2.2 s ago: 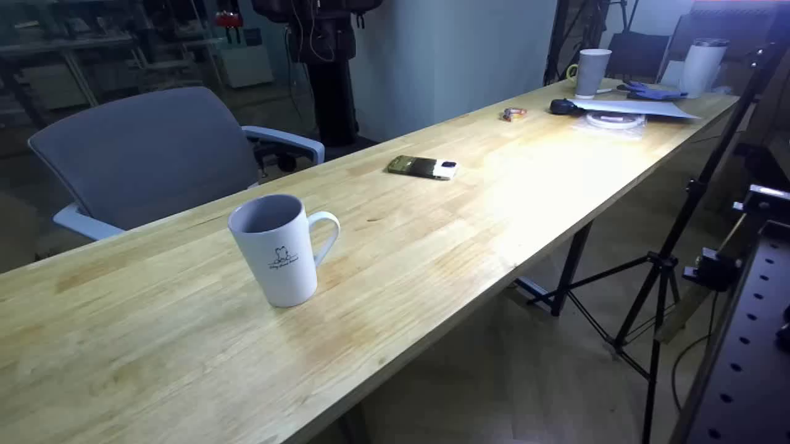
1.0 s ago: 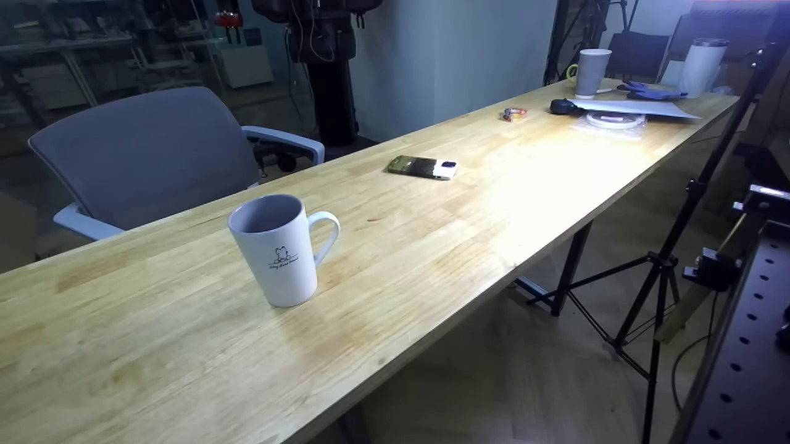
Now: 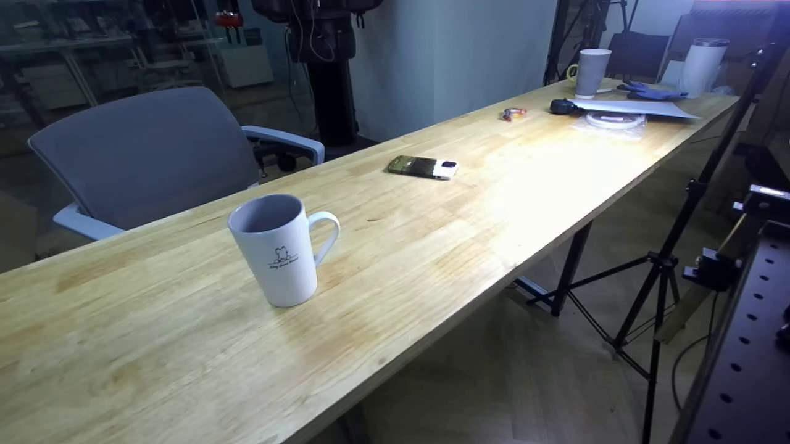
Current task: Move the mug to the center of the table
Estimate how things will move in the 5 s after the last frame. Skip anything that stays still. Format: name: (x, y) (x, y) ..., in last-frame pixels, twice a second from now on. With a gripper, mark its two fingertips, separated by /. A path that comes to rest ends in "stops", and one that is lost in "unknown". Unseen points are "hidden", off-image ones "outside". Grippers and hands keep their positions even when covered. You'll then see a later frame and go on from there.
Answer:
gripper: outside outside outside outside outside (177, 2)/(50, 2) (177, 2)/(50, 1) (195, 37)/(76, 46) (222, 107)/(117, 131) (233, 155)/(137, 189) (238, 180)/(152, 217)

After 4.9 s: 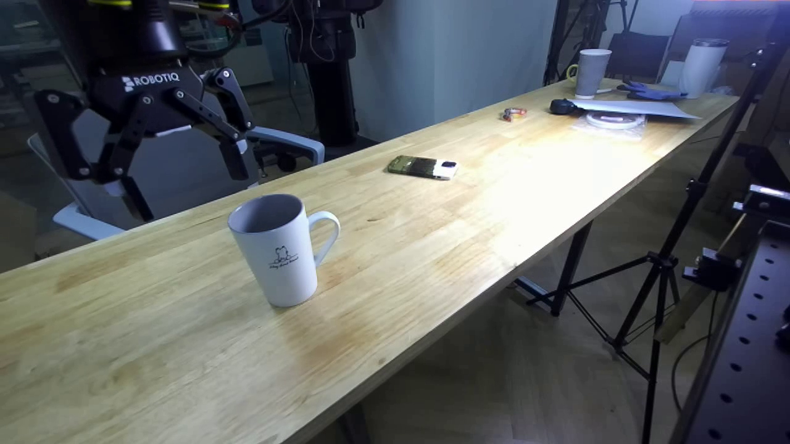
white mug with black logo: (280, 249) (280, 249) (280, 249) (280, 249) (280, 249) (281, 249) (282, 250) (289, 249) (298, 247) (301, 247) (296, 240)
gripper: (236, 179)/(149, 216) (259, 186)/(185, 224) (264, 191)/(194, 231) (267, 195)/(198, 235) (274, 205)/(210, 248) (274, 214)/(213, 260) (284, 234)/(228, 284) (292, 262)/(262, 297) (285, 272)/(278, 280) (286, 269)/(280, 276) (279, 259)/(273, 265)

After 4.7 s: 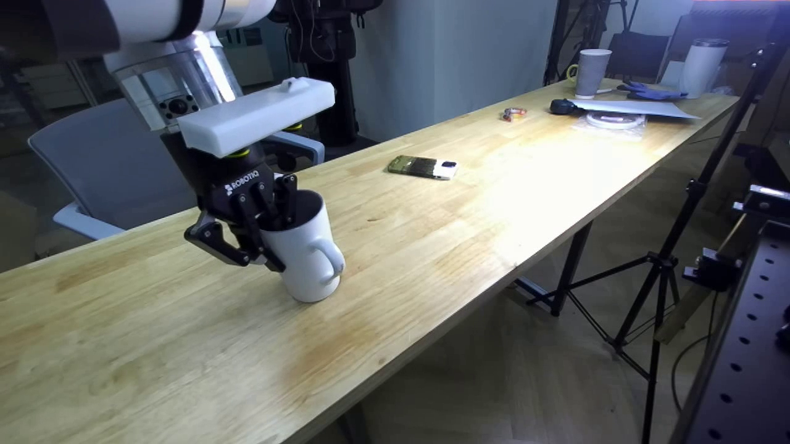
white mug with black logo: (302, 247) (291, 235) (286, 221) (332, 210) (378, 200) (386, 194) (394, 189) (401, 182) stops
gripper: (285, 266)/(278, 271) (272, 251)/(265, 257) (271, 236)/(264, 241) (323, 225)/(317, 229) (364, 210)/(358, 213) (384, 199)/(379, 202) (382, 194)/(377, 197) (387, 183)/(382, 186) (391, 183)/(387, 187) (405, 181)/(386, 195) (410, 169)/(373, 195)

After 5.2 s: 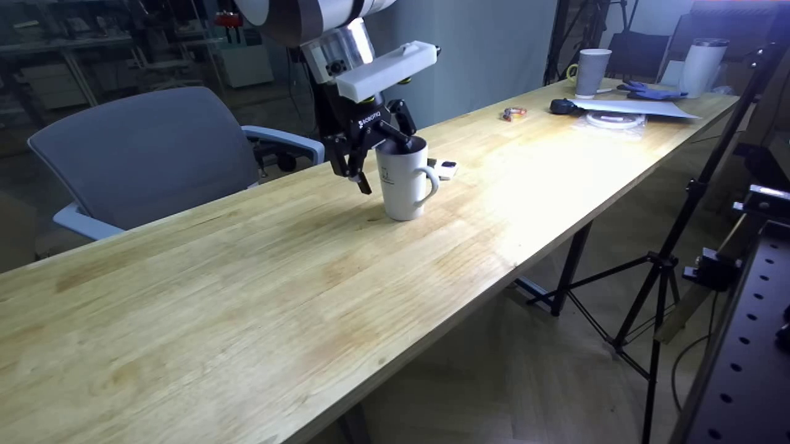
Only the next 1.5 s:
gripper: (407, 165)/(369, 192) (404, 154)/(366, 180) (409, 125)/(368, 152) (410, 98)/(367, 123)

